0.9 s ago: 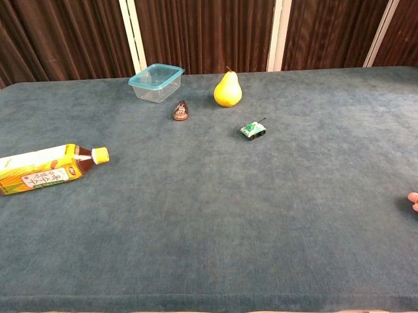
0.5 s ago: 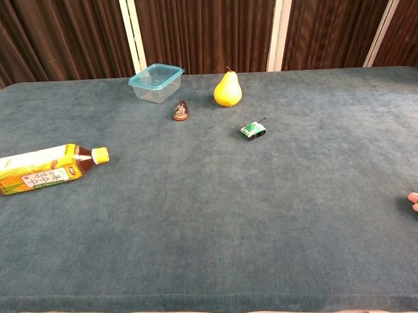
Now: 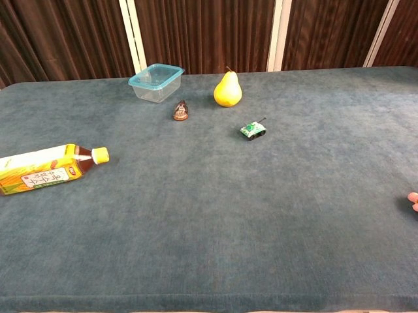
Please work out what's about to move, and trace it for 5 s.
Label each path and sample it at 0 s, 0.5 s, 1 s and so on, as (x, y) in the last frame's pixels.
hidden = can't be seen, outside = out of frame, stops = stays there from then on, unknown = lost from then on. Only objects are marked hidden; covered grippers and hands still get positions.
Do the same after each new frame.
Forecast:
orange plush toy with pink feet: (415, 201) (415, 201) (412, 197) (413, 193) (414, 186) (414, 194) (414, 197) (414, 197) (414, 197) (413, 194) (414, 184)

